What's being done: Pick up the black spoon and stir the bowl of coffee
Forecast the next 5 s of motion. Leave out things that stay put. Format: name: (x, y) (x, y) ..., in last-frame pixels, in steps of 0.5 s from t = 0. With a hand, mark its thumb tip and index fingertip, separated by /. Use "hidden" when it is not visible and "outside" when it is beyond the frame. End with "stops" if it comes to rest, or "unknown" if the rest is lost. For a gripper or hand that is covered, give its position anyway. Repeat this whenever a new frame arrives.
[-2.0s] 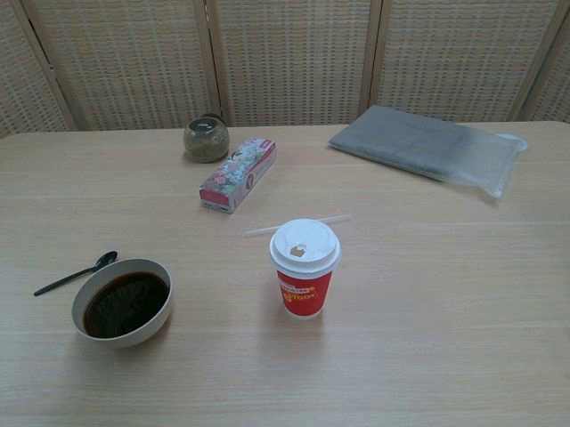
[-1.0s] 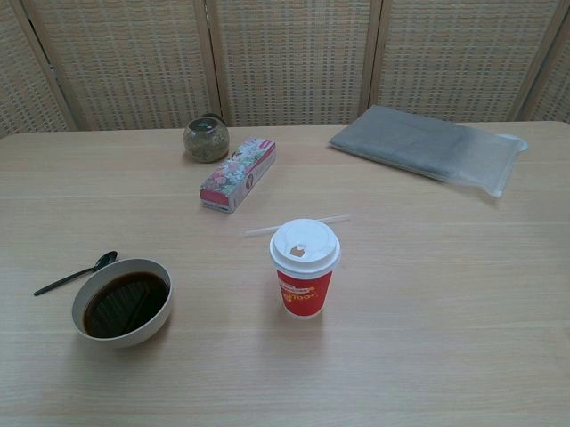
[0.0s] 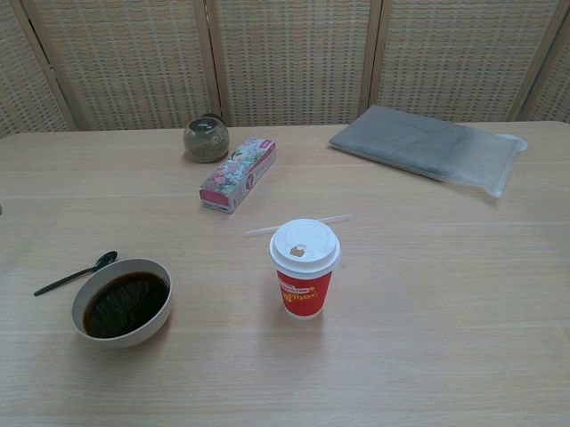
left robot hand: outside (12, 269)/(32, 240) (43, 276)/(59, 250) (51, 283)/(66, 257) (55, 286)/(68, 260) (57, 282)/(68, 257) (56, 274)/(66, 252) (52, 277)/(56, 261) (53, 273)/(57, 259) (53, 266)/(57, 261) (49, 270)/(53, 268)

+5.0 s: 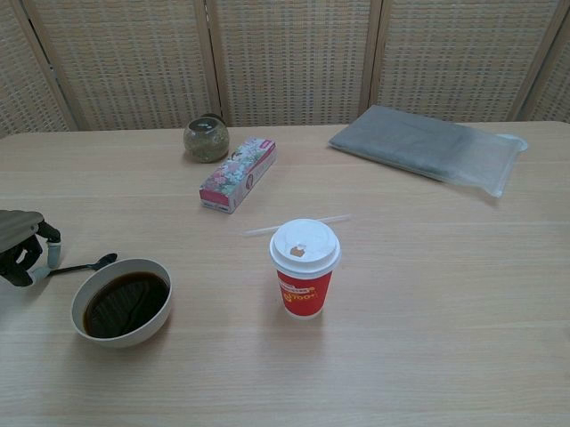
black spoon: (78, 267) (78, 267) (78, 267) (78, 267) (78, 267) (78, 267) (78, 267) (75, 270) (71, 270) (57, 256) (52, 215)
left robot hand: (49, 270)/(53, 268) (52, 266)/(54, 264) (54, 267)/(58, 264) (57, 270)/(62, 268) (59, 274)/(63, 268) (61, 275)/(65, 267) (59, 276)/(63, 268) (58, 276)/(60, 269) (53, 275)/(56, 269) (38, 258)/(40, 252) (32, 209)/(33, 202)

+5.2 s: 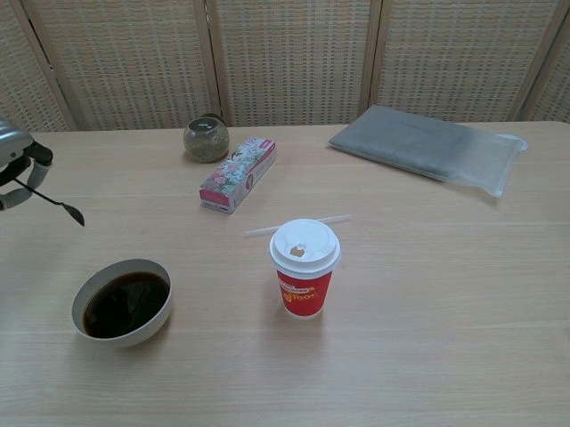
black spoon: (51, 201) (73, 230) (94, 267) (111, 288) (146, 290) (138, 285) (130, 294) (146, 286) (124, 289) (144, 291) (137, 282)
left robot hand: (29, 192)/(31, 186) (54, 210)/(58, 205) (77, 243)/(83, 238) (98, 263)/(104, 257) (138, 263)/(144, 258) (127, 257)/(133, 252) (121, 270)/(128, 265) (137, 261)/(143, 256) (113, 264)/(119, 259) (135, 266)/(142, 261) (123, 255)/(130, 249)

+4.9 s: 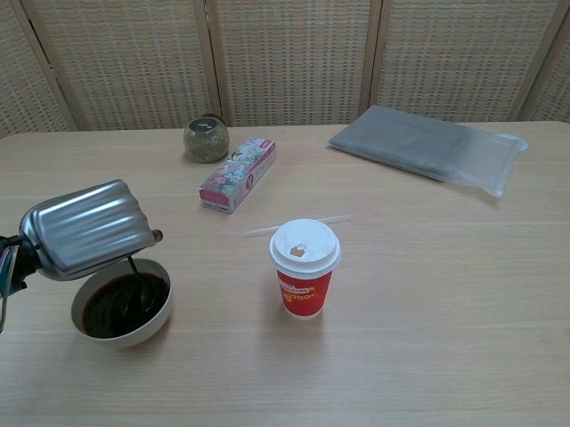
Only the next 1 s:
black spoon: (139, 281) (121, 285) (124, 290)
left robot hand: (126, 254)/(133, 249) (104, 256)/(110, 251) (84, 256)/(139, 221)

